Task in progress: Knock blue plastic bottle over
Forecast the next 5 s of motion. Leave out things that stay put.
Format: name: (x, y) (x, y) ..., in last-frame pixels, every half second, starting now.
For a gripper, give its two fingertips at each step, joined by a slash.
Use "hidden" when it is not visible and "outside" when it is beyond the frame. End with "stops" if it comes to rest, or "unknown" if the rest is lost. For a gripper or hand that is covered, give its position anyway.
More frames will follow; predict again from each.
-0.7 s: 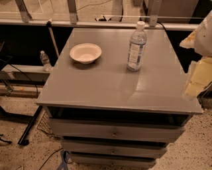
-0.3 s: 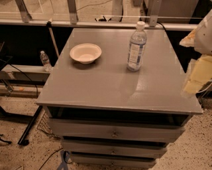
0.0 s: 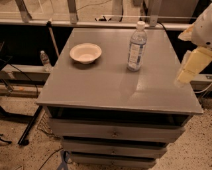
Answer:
robot gripper with yellow fingers: (178, 85)/(179, 37) (163, 73)/(172, 34) (156, 67)/(168, 34) (151, 65)/(165, 34) (147, 62)/(161, 34) (140, 59)/(153, 34) (132, 57)/(145, 34) (128, 54)/(139, 34) (129, 51)/(137, 36) (132, 49)/(137, 37) (135, 53)/(138, 41)

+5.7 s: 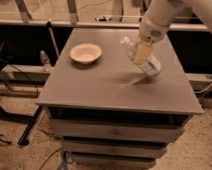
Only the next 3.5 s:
clear plastic bottle with blue and white label: (142, 57) (138, 65) (136, 70) (133, 71) stops
robot gripper with yellow fingers: (137, 63)/(137, 50) (132, 71)/(133, 58) (128, 78)/(129, 65) (125, 81)/(127, 67) (125, 81)/(127, 67) (128, 82)/(130, 57) (137, 79)/(138, 48) (145, 76)/(145, 44)

